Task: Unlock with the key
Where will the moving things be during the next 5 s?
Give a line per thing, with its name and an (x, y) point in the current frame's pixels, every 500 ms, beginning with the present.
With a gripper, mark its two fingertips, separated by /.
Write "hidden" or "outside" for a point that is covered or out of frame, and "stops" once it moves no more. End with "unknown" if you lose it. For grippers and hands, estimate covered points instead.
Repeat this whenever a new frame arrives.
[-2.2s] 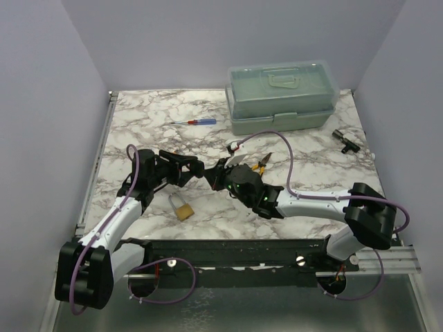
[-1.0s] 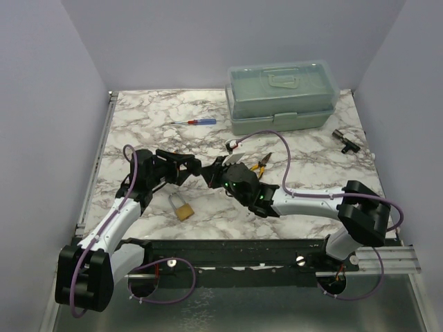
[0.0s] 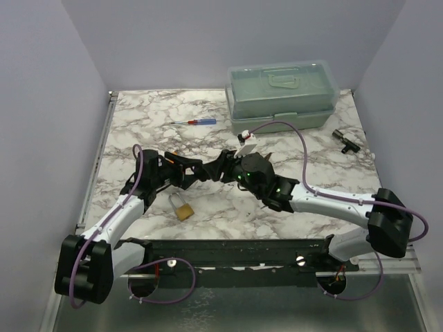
black padlock: (197, 172) (197, 171) (197, 171) (195, 171) (193, 169) (191, 167) (190, 164) (190, 163) (193, 167) (195, 169) (196, 171)
black-headed key: (208, 175) (208, 176) (208, 176) (207, 176) (205, 175) (202, 172) (201, 169) (202, 168) (205, 172) (206, 176) hidden
robot's left gripper: (199, 173)/(200, 161) (200, 173)/(201, 160) (200, 173)/(201, 160) (199, 173)/(200, 161) (196, 172)/(196, 160) (193, 168)/(194, 157) (192, 165)/(193, 154) (192, 163)/(192, 152) (197, 168)/(197, 158) (198, 171)/(199, 160) (199, 171)/(199, 160)
robot's right gripper: (204, 165)/(214, 164) (206, 177)/(214, 176) (205, 178)/(209, 177) (206, 176)/(206, 175) (203, 174)/(203, 174) (201, 171)/(201, 171) (201, 168)/(201, 169) (202, 167)/(202, 167) (201, 169)/(209, 168) (202, 176)/(217, 165) (193, 176)/(206, 167)

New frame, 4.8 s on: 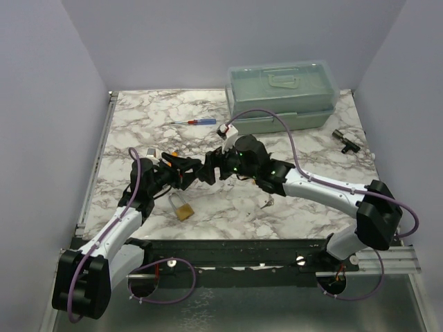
black padlock: (196, 170) (196, 172) (195, 174) (200, 174) (200, 181) (198, 184) (197, 185) (197, 182) (198, 179) (200, 183) (199, 184)
robot's left gripper: (199, 171)/(199, 160) (199, 173)/(199, 162) (198, 176)/(198, 165) (199, 181)/(200, 164) (194, 180)/(196, 164) (195, 178)/(196, 172) (193, 173)/(194, 171) (190, 171)/(190, 170) (187, 178)/(190, 169) (187, 174)/(191, 164) (189, 170)/(190, 167)
robot's right gripper: (196, 174)/(210, 164) (195, 173)/(204, 167) (196, 174)/(201, 172) (200, 176)/(205, 175) (203, 181)/(207, 177) (198, 184)/(203, 180) (196, 187)/(201, 183) (194, 186)/(198, 184) (201, 177)/(205, 176) (203, 182)/(206, 182) (198, 189)/(202, 188)

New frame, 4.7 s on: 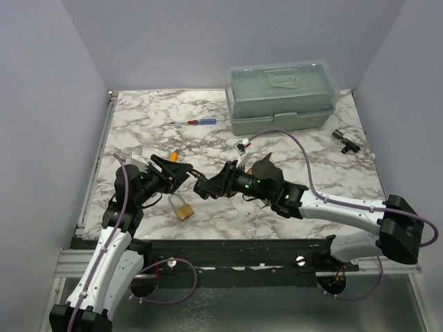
black padlock: (200, 185) (197, 184) (197, 188) (206, 183) (224, 169) (216, 168) (210, 167) (213, 170) (219, 171) stops
black-headed key: (214, 196) (211, 196) (211, 197) (219, 192) (234, 178) (226, 176) (222, 174) (223, 178) (229, 181) stops
robot's left gripper: (188, 173)/(191, 165) (189, 167)/(190, 166) (184, 169)/(185, 168) (178, 175)/(185, 166) (162, 161)/(180, 153) (163, 165)/(183, 158) (162, 165)/(182, 157) (162, 165)/(181, 157) (162, 165)/(181, 157) (158, 169)/(178, 159) (162, 191)/(182, 177)
robot's right gripper: (201, 185)/(205, 184) (197, 189)/(200, 188) (199, 186)/(201, 187) (209, 180)/(211, 182) (225, 168)/(228, 170) (217, 167)/(219, 169) (210, 164)/(214, 169) (210, 162)/(218, 172) (217, 162)/(232, 171) (227, 164)/(243, 167) (250, 169)/(270, 175)

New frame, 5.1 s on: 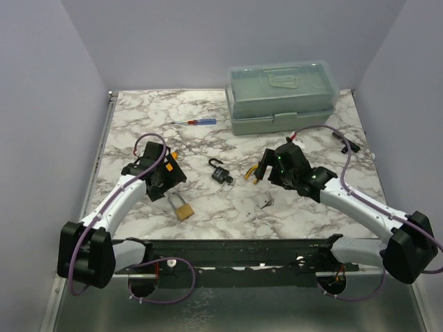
small silver keys: (268, 201) (268, 201) (268, 201) (268, 201) (268, 202) (268, 205) (266, 202) (249, 184) (239, 167) (234, 167) (233, 167)
robot's left gripper: (164, 194)/(184, 180) (172, 185)/(192, 176) (162, 175)/(184, 169) (159, 173)/(182, 167) (158, 172)/(181, 167) (158, 172)/(181, 166) (161, 172)/(184, 167) (193, 179)/(203, 172) (223, 175)/(226, 171) (228, 167)/(229, 165) (231, 169)/(232, 167)
robot's right gripper: (256, 172)/(277, 178) (269, 193)/(285, 198) (267, 196)/(282, 201) (264, 194)/(277, 199) (266, 204)/(273, 207) (270, 205)/(271, 206) (270, 204)/(270, 204) (251, 178)/(251, 178) (239, 163)/(239, 163) (236, 161)/(236, 161) (235, 163)/(235, 163)

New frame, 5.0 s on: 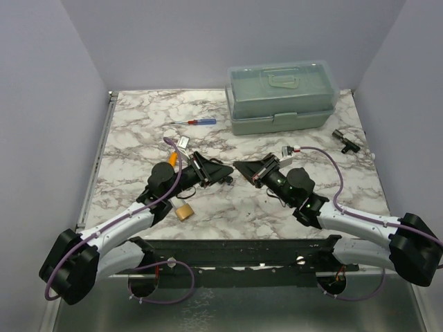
small silver keys: (233, 167) (233, 167) (233, 170) (233, 173) (222, 183) (215, 184) (207, 172) (209, 177) stops
robot's left gripper: (231, 169)/(232, 167) (234, 169)/(234, 169) (235, 169)/(235, 169) (229, 172)/(229, 172) (219, 180)/(219, 180) (210, 181)/(210, 181) (200, 173)/(200, 173) (202, 181)/(202, 181) stops
robot's right gripper: (235, 163)/(235, 163) (234, 164)/(234, 164) (236, 164)/(237, 166) (244, 169)/(253, 172) (249, 174)/(263, 170) (233, 162)/(246, 167) (217, 175)/(225, 189) (209, 174)/(215, 187) (206, 174)/(211, 186) (205, 175)/(208, 184) (199, 177)/(204, 189)

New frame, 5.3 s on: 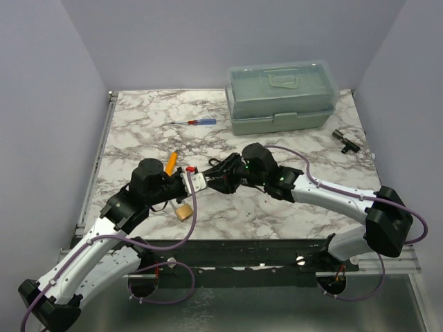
small silver keys: (209, 178) (207, 177) (208, 177) (207, 177) (209, 177) (222, 175) (235, 174) (247, 180) (251, 185) (256, 187) (260, 187)
robot's left gripper: (203, 181)/(203, 181) (203, 181)/(203, 181) (203, 181)/(203, 181) (203, 181)/(203, 181) (203, 181)/(203, 181) (198, 174)/(205, 190) (197, 172)/(216, 183) (176, 199)/(196, 185) (169, 213)/(187, 196) (173, 212)/(192, 199) (176, 213)/(193, 204)
robot's right gripper: (201, 175)/(204, 184) (206, 176)/(208, 180) (208, 176)/(210, 179) (206, 175)/(208, 179) (207, 178)/(207, 178) (218, 174)/(218, 174) (238, 171)/(238, 171) (252, 176)/(252, 176) (257, 183)/(257, 183) (260, 184)/(260, 184) (262, 186)/(262, 186)

